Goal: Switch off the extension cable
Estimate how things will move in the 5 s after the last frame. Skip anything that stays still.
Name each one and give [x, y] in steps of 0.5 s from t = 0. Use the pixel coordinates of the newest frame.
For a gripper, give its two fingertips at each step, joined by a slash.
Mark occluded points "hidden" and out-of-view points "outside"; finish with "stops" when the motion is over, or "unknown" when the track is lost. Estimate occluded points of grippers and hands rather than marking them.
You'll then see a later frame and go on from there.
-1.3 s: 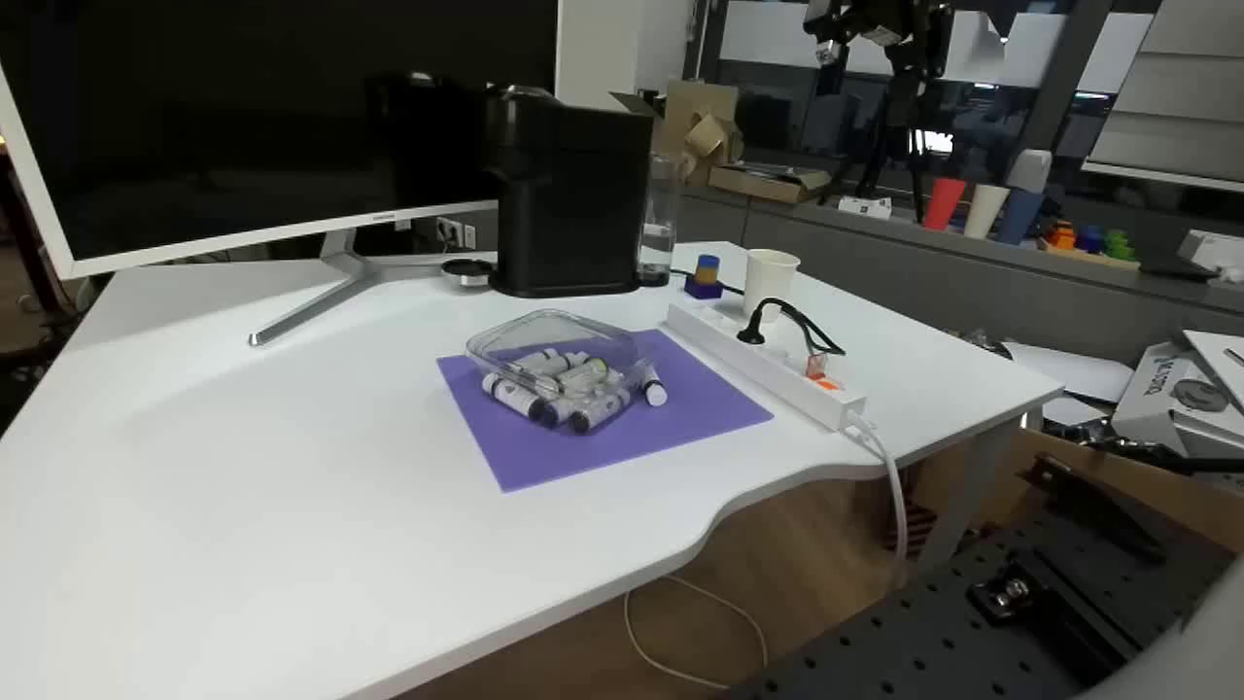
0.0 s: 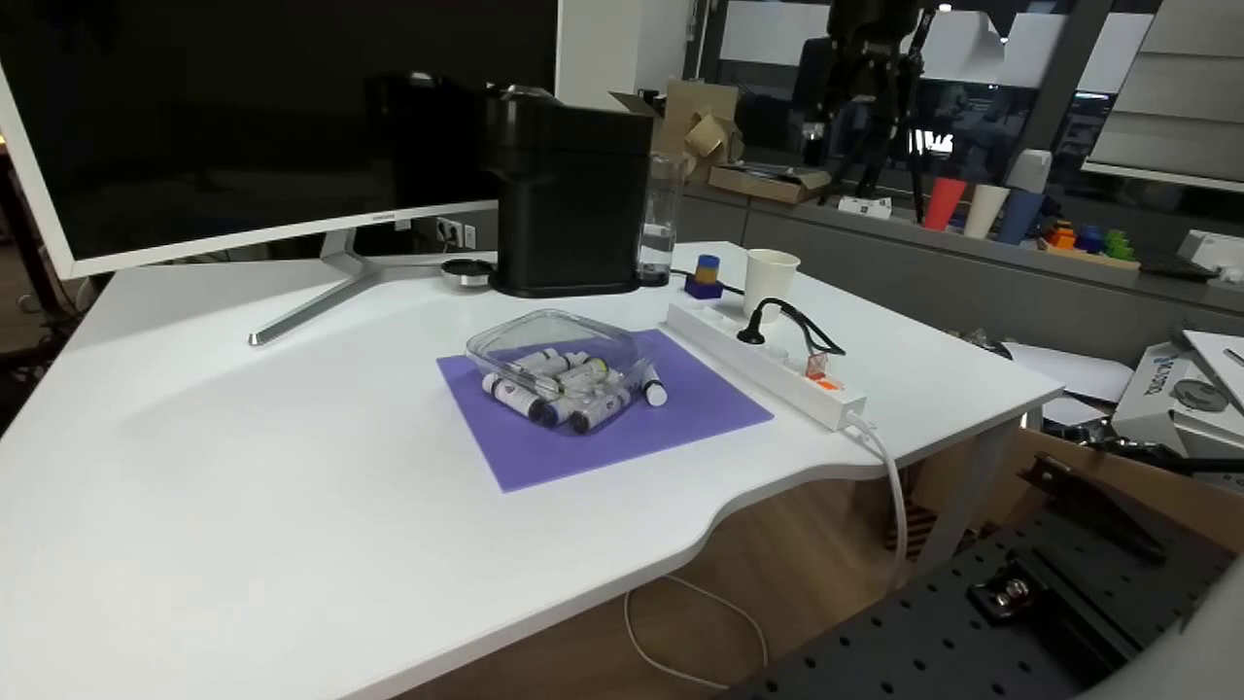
gripper: [869, 164]/[817, 166] [864, 242]/[817, 254] [859, 321]/[827, 329] [831, 354]/[825, 356] [823, 365]/[822, 365] [823, 363]/[823, 363] [824, 365]/[823, 366] [836, 371]/[835, 371] [845, 374]/[844, 374] [833, 380]/[832, 380] [820, 379]/[820, 380]

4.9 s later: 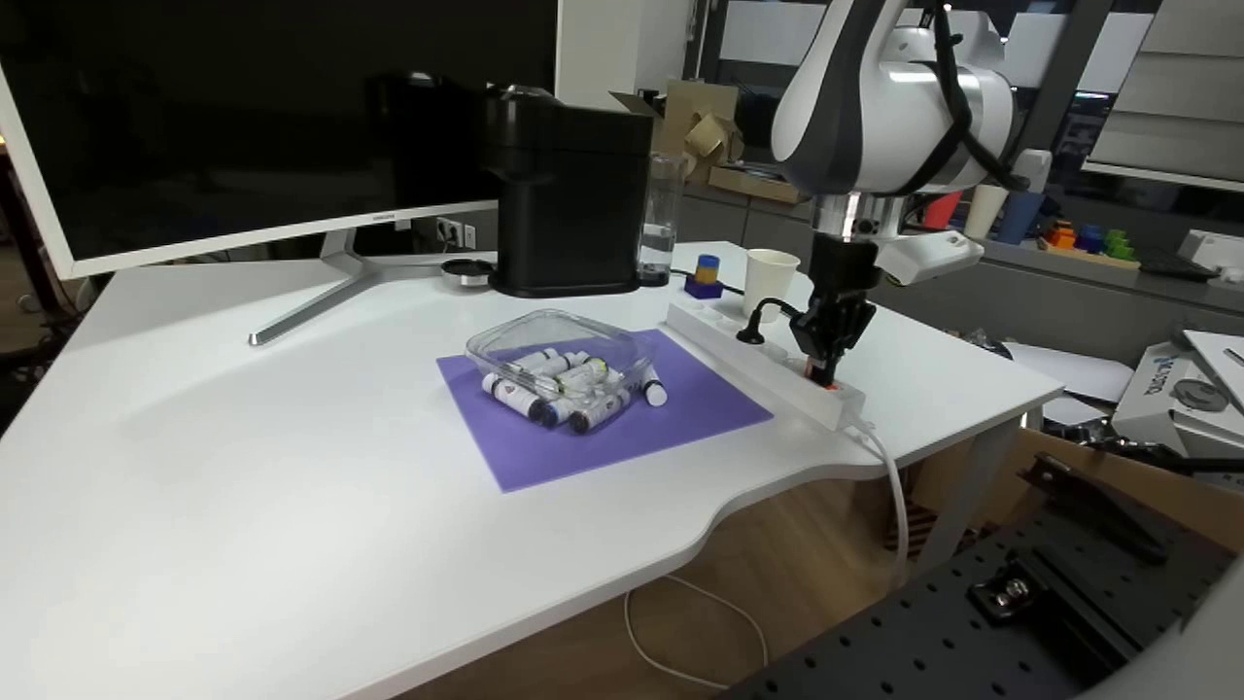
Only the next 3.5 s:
gripper: [821, 380]/[821, 380] [821, 380]/[821, 380] [823, 380]/[823, 381] [832, 381]/[832, 381] [829, 381]/[828, 381] [808, 344]/[807, 344] [789, 269]/[775, 272] [823, 230]/[777, 235]

